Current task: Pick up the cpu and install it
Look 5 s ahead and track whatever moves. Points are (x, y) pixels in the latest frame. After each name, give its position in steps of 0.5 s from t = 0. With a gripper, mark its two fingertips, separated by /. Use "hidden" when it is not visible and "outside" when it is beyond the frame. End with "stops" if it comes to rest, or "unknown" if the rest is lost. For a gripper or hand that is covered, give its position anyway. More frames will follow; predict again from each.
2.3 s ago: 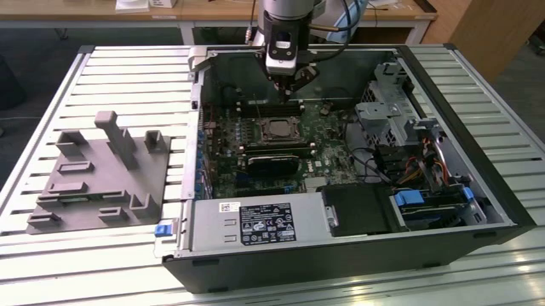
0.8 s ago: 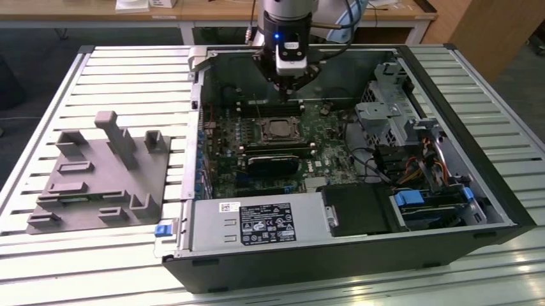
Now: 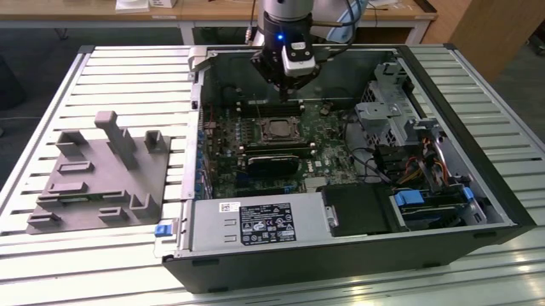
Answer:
gripper: (285, 114)/(285, 113) (285, 113)/(285, 113) (283, 113)/(283, 113) (282, 114)/(282, 114) (282, 115)/(282, 115) (279, 115)/(278, 115) (272, 116)/(272, 116) (266, 117)/(265, 117) (259, 119)/(259, 119) (255, 119)/(255, 119) (253, 119)/(253, 119)

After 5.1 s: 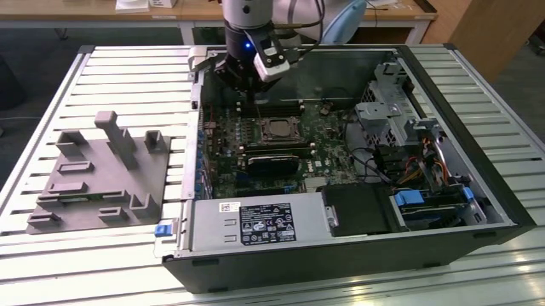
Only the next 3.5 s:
thin metal CPU socket lever: (258, 110) (258, 110) (258, 109) (259, 109) (261, 109) (271, 111) stops
gripper: (253, 119)/(252, 119) (252, 116)/(251, 116) (252, 115)/(252, 116) (254, 115)/(254, 115) (258, 114)/(258, 114) (264, 113)/(264, 113) stops

